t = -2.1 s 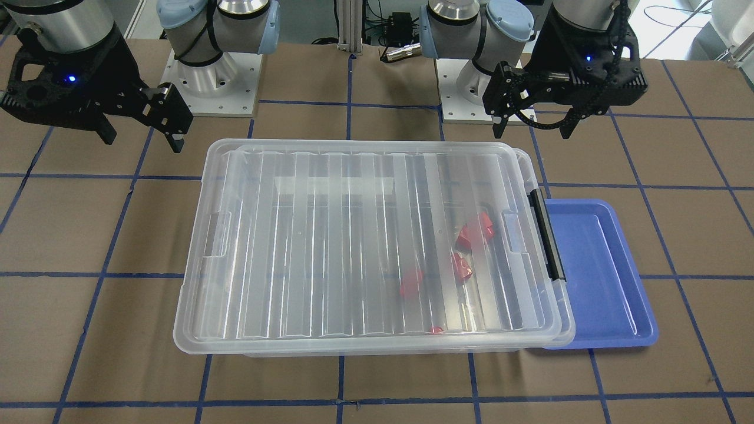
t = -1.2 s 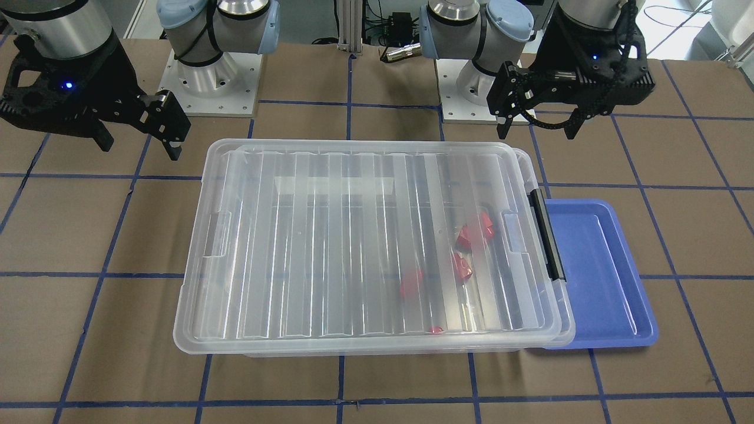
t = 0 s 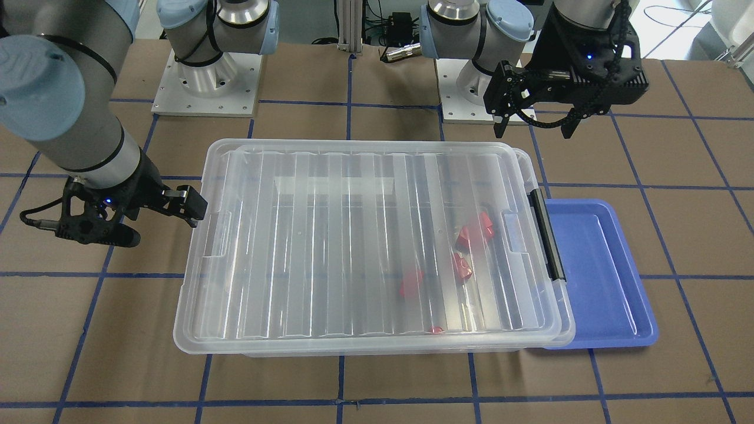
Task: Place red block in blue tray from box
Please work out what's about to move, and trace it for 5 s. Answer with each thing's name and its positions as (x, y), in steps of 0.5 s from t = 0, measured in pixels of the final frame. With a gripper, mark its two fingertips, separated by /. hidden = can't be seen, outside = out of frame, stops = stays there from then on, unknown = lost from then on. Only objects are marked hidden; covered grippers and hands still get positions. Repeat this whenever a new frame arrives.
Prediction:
clear plastic box lid: (365, 239) (365, 239) (363, 239) (354, 239) (333, 239) (311, 239) (290, 239) (269, 239) (252, 239) (245, 238) (238, 238)
robot's left gripper: (561, 135)/(500, 134) (561, 135)/(500, 134) (562, 135)/(500, 134) (561, 134)/(499, 134) (561, 134)/(499, 134) (561, 134)/(499, 134) (556, 141)/(495, 142) (543, 169)/(485, 169) (517, 206)/(467, 212) (498, 228)/(455, 236) (489, 240)/(448, 250)
robot's right gripper: (194, 220)/(139, 214) (204, 235)/(152, 229) (203, 239)/(151, 234) (192, 241)/(139, 236) (172, 245)/(119, 242) (146, 248)/(91, 245) (122, 249)/(65, 246) (95, 249)/(35, 248) (76, 247)/(16, 247) (62, 245)/(1, 246) (47, 234)/outside

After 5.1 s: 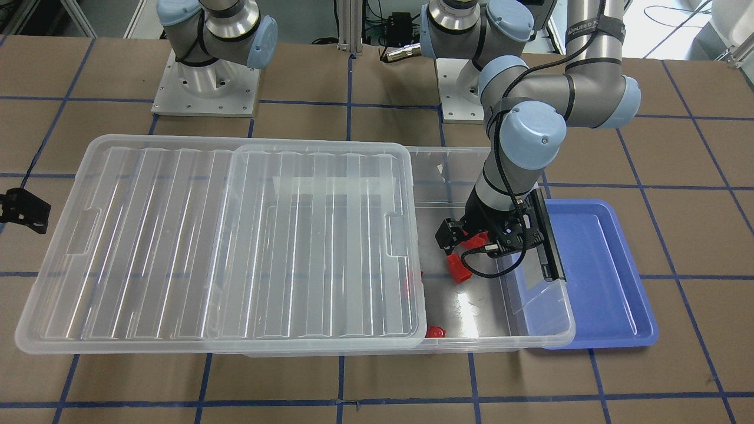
red block: (459, 267) (460, 269) (461, 270) (464, 270) (472, 266) (481, 254) (510, 242) (562, 238) (604, 239) (606, 254) (583, 259)
robot's left gripper: (488, 241)/(448, 252) (484, 251)/(446, 263) (478, 263)/(441, 274) (471, 271)/(444, 279) (469, 271)/(455, 275) (485, 257)/(470, 260) (502, 235)/(486, 238) (579, 232)/(562, 235) (615, 246)/(600, 248) (602, 262)/(588, 264) (587, 265)/(573, 267)
robot's right gripper: (41, 228)/outside (30, 205)/outside (38, 204)/outside (36, 199)/outside (34, 197)/outside (31, 196)/outside (35, 198)/outside (38, 202)/outside (16, 222)/outside (3, 228)/outside outside

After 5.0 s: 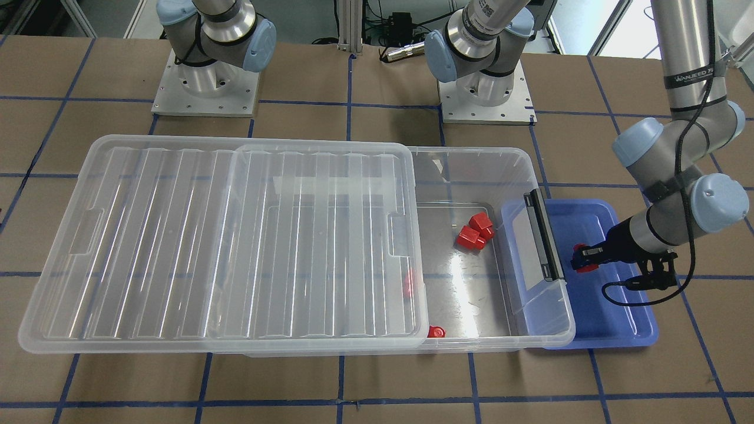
clear plastic box lid: (239, 238) (239, 238) (239, 238) (239, 238) (239, 238) (240, 238) (271, 238) (302, 239) (325, 239) (339, 239) (354, 239)
robot's left gripper: (587, 265)/(573, 267) (601, 270)/(571, 273) (623, 252)/(579, 255) (602, 228)/(552, 232) (572, 195)/(518, 199) (558, 170)/(504, 175) (563, 169)/(507, 174) (568, 156)/(511, 159) (558, 162)/(502, 162) (560, 159)/(502, 158) (547, 168)/(489, 165)
robot's right gripper: outside outside (12, 234)/outside (23, 239)/outside (41, 236)/outside (53, 234)/outside (83, 237)/(27, 233) (124, 243)/(69, 237) (162, 246)/(109, 239) (177, 245)/(124, 239) (182, 245)/(129, 238)

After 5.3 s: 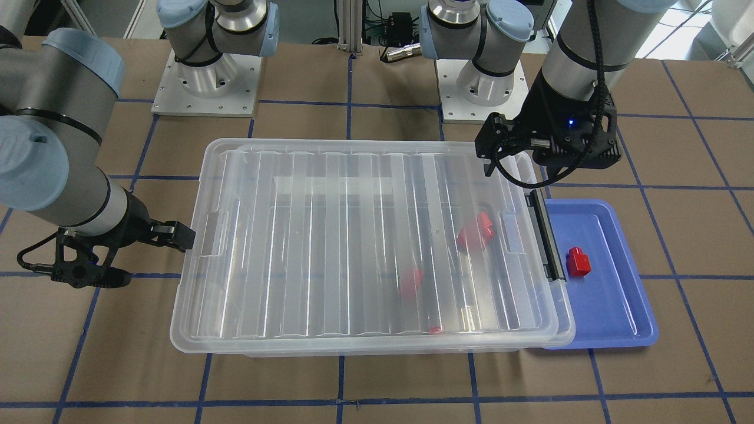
robot's right gripper: (184, 245)/(131, 238) (189, 246)/(136, 240) (145, 250)/(88, 241) (151, 211)/(89, 204) (185, 163)/(123, 159) (192, 146)/(131, 143) (204, 139)/(145, 140) (200, 129)/(141, 128) stops

